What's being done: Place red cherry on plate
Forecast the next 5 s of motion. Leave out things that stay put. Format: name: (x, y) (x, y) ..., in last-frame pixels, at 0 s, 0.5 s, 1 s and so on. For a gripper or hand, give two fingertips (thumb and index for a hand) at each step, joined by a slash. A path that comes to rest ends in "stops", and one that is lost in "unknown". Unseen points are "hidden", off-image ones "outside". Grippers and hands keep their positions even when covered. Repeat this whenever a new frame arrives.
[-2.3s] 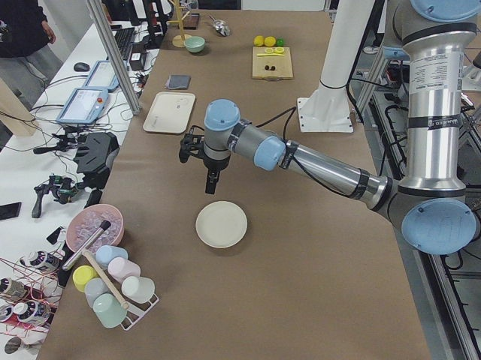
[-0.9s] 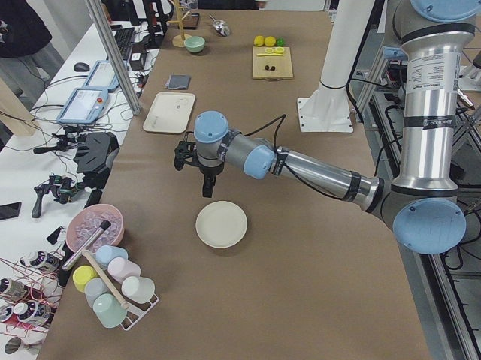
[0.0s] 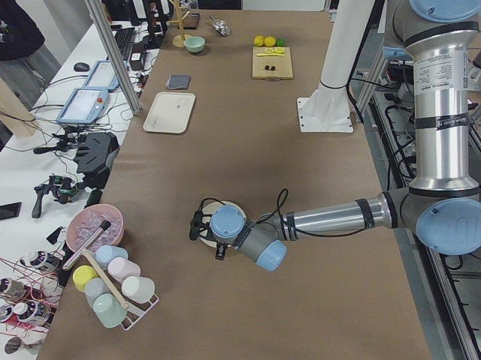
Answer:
round cream plate: (221, 224) (221, 224) (221, 224) (221, 224) (221, 224) (221, 221) (219, 195) (218, 169) (218, 146) (224, 131) (231, 116)
robot's left gripper: (220, 249)/(226, 225) (213, 258)/(219, 234) (207, 250)/(212, 228) (212, 248)/(218, 228) (219, 250)/(225, 231) (222, 252)/(228, 237) (226, 247)/(226, 244) (227, 225)/(227, 224) (206, 158)/(206, 157) (207, 119)/(207, 118) (231, 115)/(231, 114)

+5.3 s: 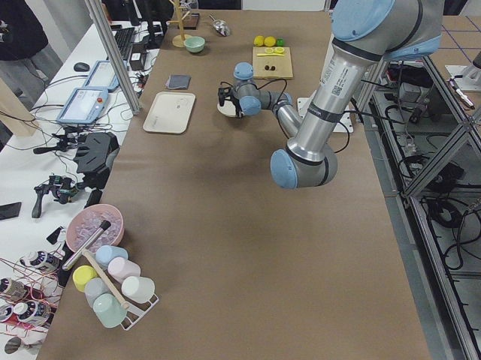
robot's left gripper: (237, 119)/(237, 118) (240, 122)/(240, 121) (238, 121)/(238, 113) (227, 126)/(225, 108) (225, 144)/(225, 124) (224, 153)/(225, 133) (222, 159)/(223, 139) (220, 162)/(221, 141) stops
robot's right gripper: outside outside outside outside (240, 4)/outside (242, 26)/(243, 19) (255, 51)/(255, 42) (266, 67)/(267, 58) (267, 72)/(267, 64) (267, 71)/(267, 66) (268, 69)/(268, 68)

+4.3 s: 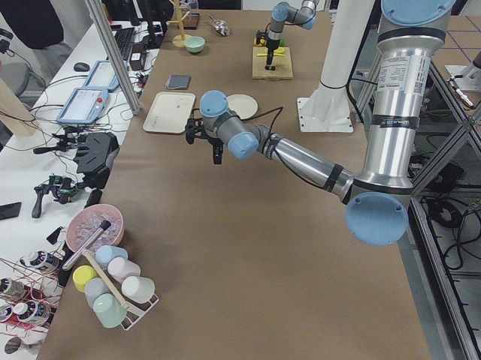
dark red cherry pair: (270, 67) (271, 67) (268, 62) (255, 46) (242, 30) (240, 54) (238, 79) (237, 102) (235, 105) stops
robot's left gripper: (218, 162)/(220, 141) (219, 162)/(220, 141) (219, 161)/(220, 141) (219, 161)/(220, 140) (219, 161)/(220, 141) (219, 163)/(220, 143) (217, 166)/(218, 145) (216, 165)/(217, 145) (216, 163)/(217, 142) (216, 162)/(217, 141) (206, 183)/(210, 161)
robot's right gripper: (267, 71)/(267, 65) (268, 69)/(268, 68) (268, 67)/(268, 66) (257, 44)/(257, 44) (238, 32)/(238, 31) (234, 61)/(234, 60) (234, 97)/(234, 95) (233, 104)/(233, 103) (231, 108)/(232, 102) (229, 85)/(233, 75) (224, 46)/(226, 37)

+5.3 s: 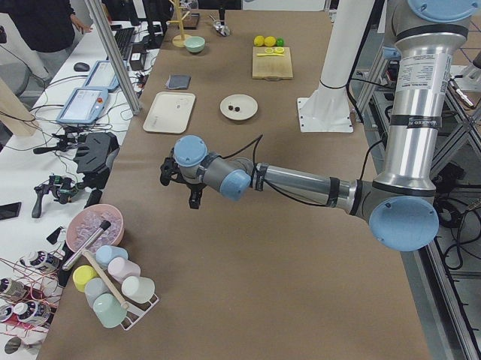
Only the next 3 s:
bystander's hand: (85, 25)/(92, 29) (85, 25)/(92, 29) (85, 25)/(92, 29) (84, 26)/(92, 29) (78, 26)/(84, 30) (71, 26)/(76, 31) (66, 26)/(71, 32)
robot's left gripper: (197, 203)/(202, 180) (192, 206)/(197, 182) (196, 185)/(198, 163) (203, 174)/(206, 152) (214, 204)/(218, 181) (223, 236)/(223, 212) (230, 247)/(229, 222)
robot's right gripper: (223, 28)/(223, 19) (227, 10)/(225, 3) (234, 2)/outside (235, 0)/outside (241, 0)/outside stops

